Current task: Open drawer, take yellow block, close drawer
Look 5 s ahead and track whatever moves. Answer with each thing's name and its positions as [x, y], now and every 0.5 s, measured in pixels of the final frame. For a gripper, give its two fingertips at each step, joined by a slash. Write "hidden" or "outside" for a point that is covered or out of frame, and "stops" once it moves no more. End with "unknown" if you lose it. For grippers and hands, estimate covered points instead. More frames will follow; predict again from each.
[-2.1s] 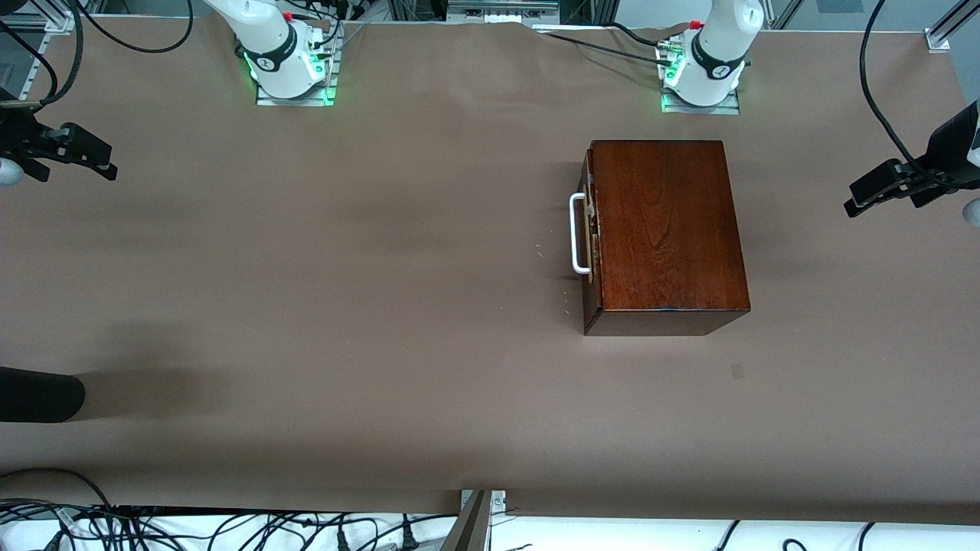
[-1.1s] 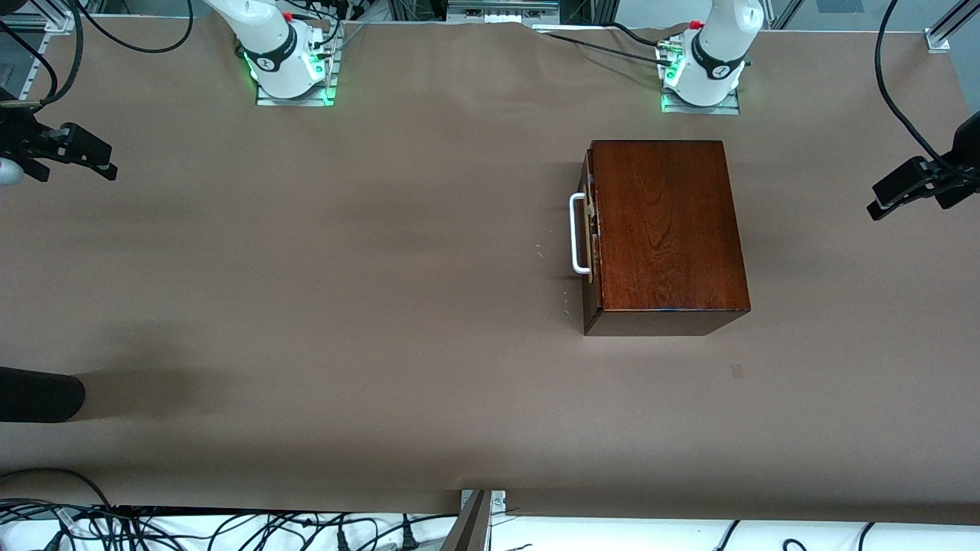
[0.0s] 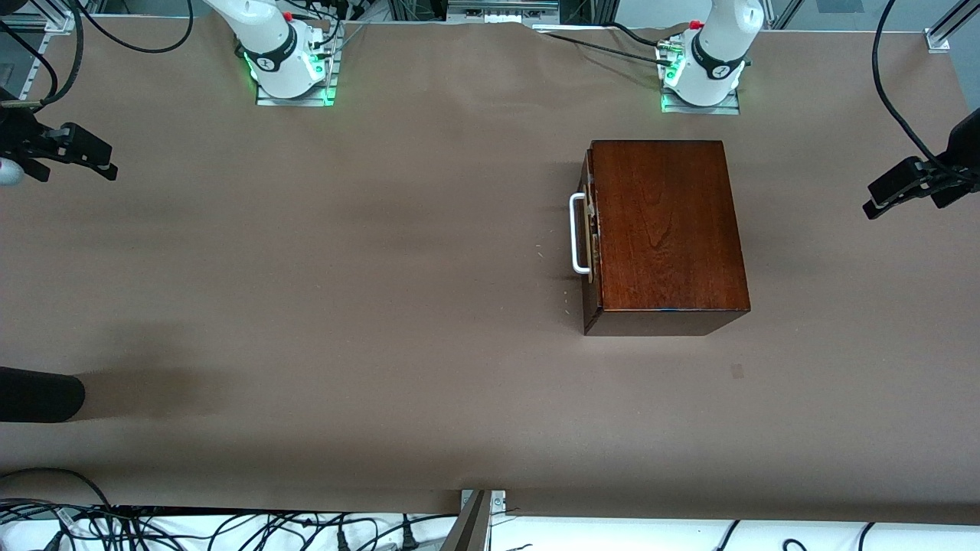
robot's left gripper: [869, 212]/[933, 202] [869, 212]/[932, 202] [867, 212]/[931, 202] [849, 203]/[914, 199] [823, 199]/[889, 199] [773, 189]/[838, 196] [662, 190]/[723, 196] [579, 203]/[633, 207] [540, 211]/[587, 211] [530, 218]/[574, 217] [531, 227]/[573, 227]

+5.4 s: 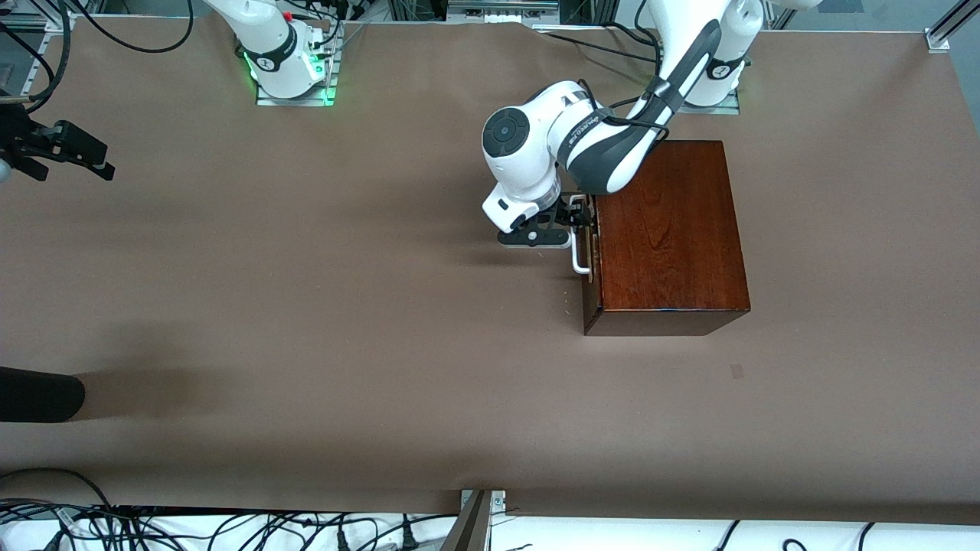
wooden drawer with white handle: [654, 234] [654, 234] [653, 234] [631, 234] [609, 234] [589, 234] [577, 234] stops
robot's left gripper: [533, 229]/[575, 228] [537, 236]/[580, 235] [532, 241]/[574, 237] [518, 239]/[559, 233] [492, 235]/[534, 228] [467, 227]/[509, 221] [455, 224]/[497, 219] [449, 223]/[491, 218] [454, 204]/[496, 197] [476, 177]/[525, 164] [616, 173]/[674, 161]
robot's right gripper: [48, 175]/[109, 175] [48, 176]/[110, 175] [49, 176]/[110, 175] [49, 176]/[110, 176] [49, 176]/[110, 176] [49, 176]/[110, 176] [50, 176]/[111, 176] [63, 178]/[125, 176] [85, 180]/[147, 175] [152, 179]/[211, 166] [240, 178]/[295, 155]

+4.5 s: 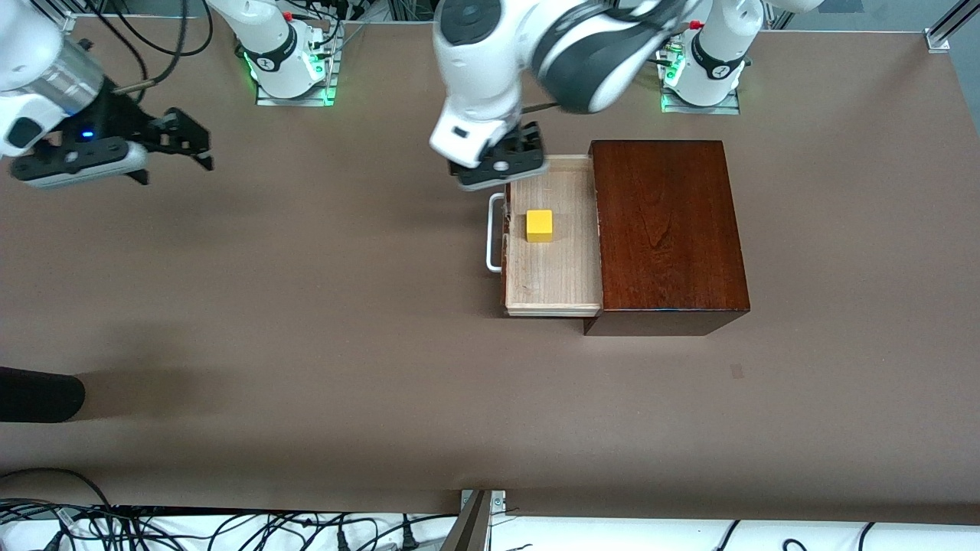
robot's left gripper: [472, 176]/[522, 165] [609, 174]/[667, 162] [763, 167]/[824, 160] [797, 170]/[856, 165] [802, 185]/[862, 181] [806, 192]/[866, 187] [810, 195]/[870, 190] [809, 201]/[868, 196] [810, 207]/[869, 202] stops
robot's right gripper: [147, 179]/[206, 167] [236, 178]/[292, 155] [345, 163]/[391, 129] [433, 156]/[470, 115] [482, 180]/[509, 136] [501, 199]/[519, 156] [518, 215]/[531, 173] [528, 230]/[537, 189] [534, 233]/[540, 193] [534, 238]/[539, 199] [536, 242]/[540, 206]

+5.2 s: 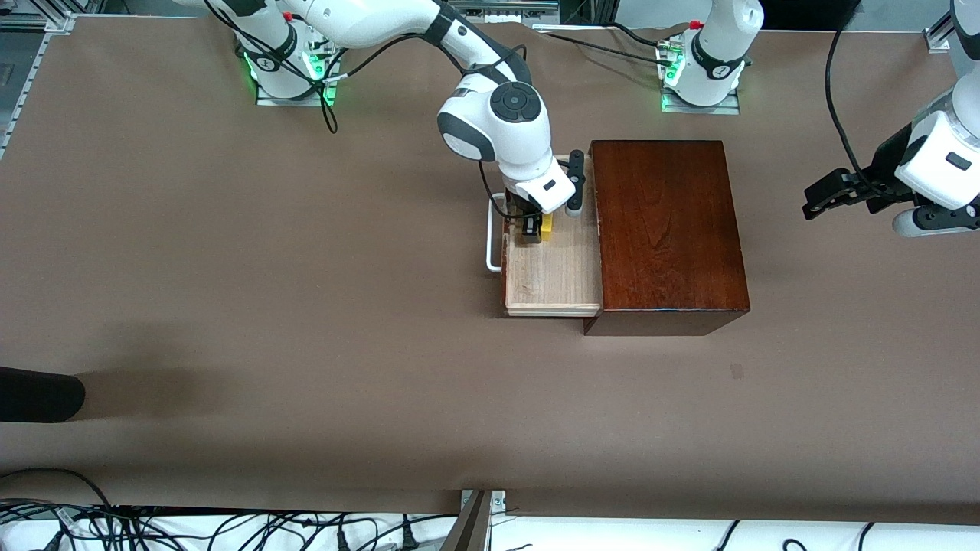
yellow block: [539, 225] [539, 224] [537, 215] [510, 210] [427, 241] [327, 248] [260, 255] [205, 265] [205, 270] [216, 274] [220, 277]
robot's left gripper: [808, 213]/[867, 207] [808, 215]/[867, 209] [807, 219]/[867, 213] [822, 214]/[884, 208] [821, 211]/[883, 205] [822, 211]/[884, 205] [822, 211]/[883, 205] [821, 211]/[883, 205] [823, 211]/[885, 205] [819, 210]/[882, 204] [779, 209]/[844, 208]
robot's right gripper: [536, 242]/[539, 215] [536, 240]/[538, 219] [535, 228]/[538, 205] [507, 222]/[518, 199] [425, 253]/[445, 230] [316, 267]/[344, 249] [228, 270]/[259, 259] [182, 266]/[211, 261] [194, 266]/[220, 265] [209, 272]/[231, 273] [213, 276]/[235, 277]

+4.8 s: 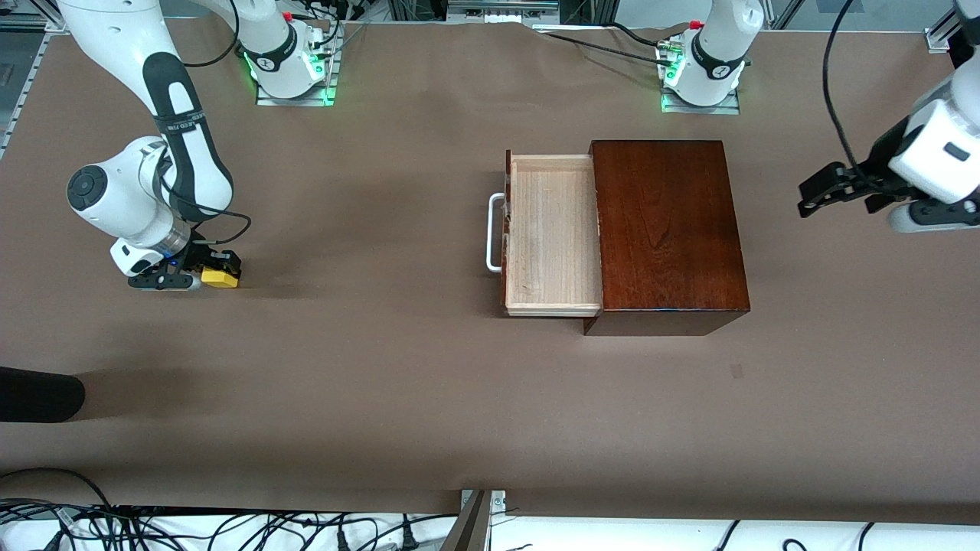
wooden drawer with white handle: [570, 234] [570, 234] [570, 234] [570, 234] [570, 234] [570, 234] [570, 234] [570, 234] [570, 234] [583, 234] [617, 234]
robot's left gripper: [801, 211]/[863, 207] [758, 203]/[822, 204] [665, 192]/[726, 187] [550, 190]/[601, 172] [467, 188]/[505, 159] [452, 201]/[468, 183] [471, 214]/[471, 214] [481, 224]/[481, 224] [490, 232]/[491, 232] [498, 238]/[499, 238] [528, 239]/[528, 239]
robot's right gripper: [214, 274]/[236, 275] [214, 278]/[236, 279] [212, 279]/[239, 280] [207, 296]/[245, 294] [179, 309]/[221, 301] [158, 312]/[204, 301] [149, 305]/[199, 296] [134, 265]/[188, 259] [84, 207]/[143, 206] [77, 188]/[136, 190] [73, 188]/[133, 191]

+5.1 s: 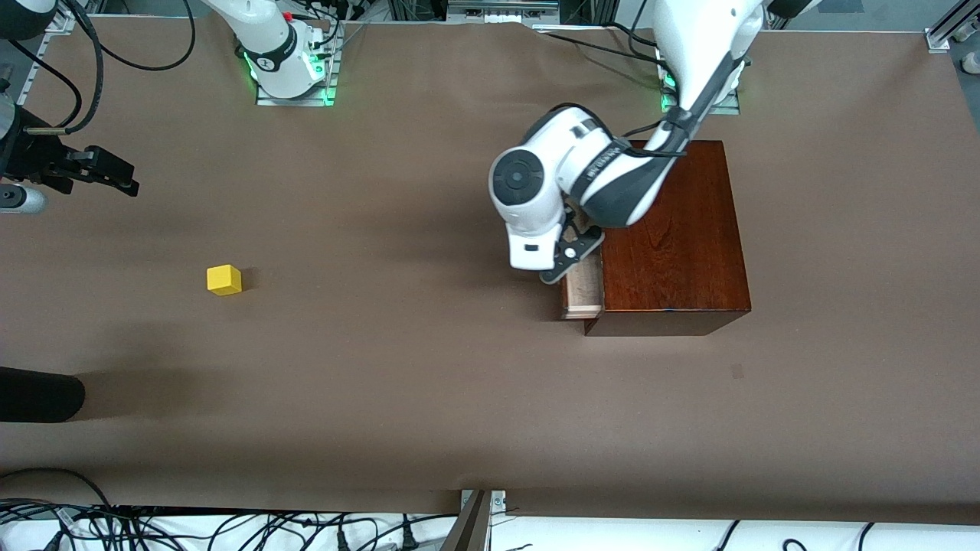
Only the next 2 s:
wooden drawer with white handle: [628, 234] [654, 234] stops
robot's left gripper: [546, 242]/[547, 242] [581, 249]/[581, 249] [565, 241]/[570, 236] [561, 225]/[598, 202] [665, 194]/[720, 175]

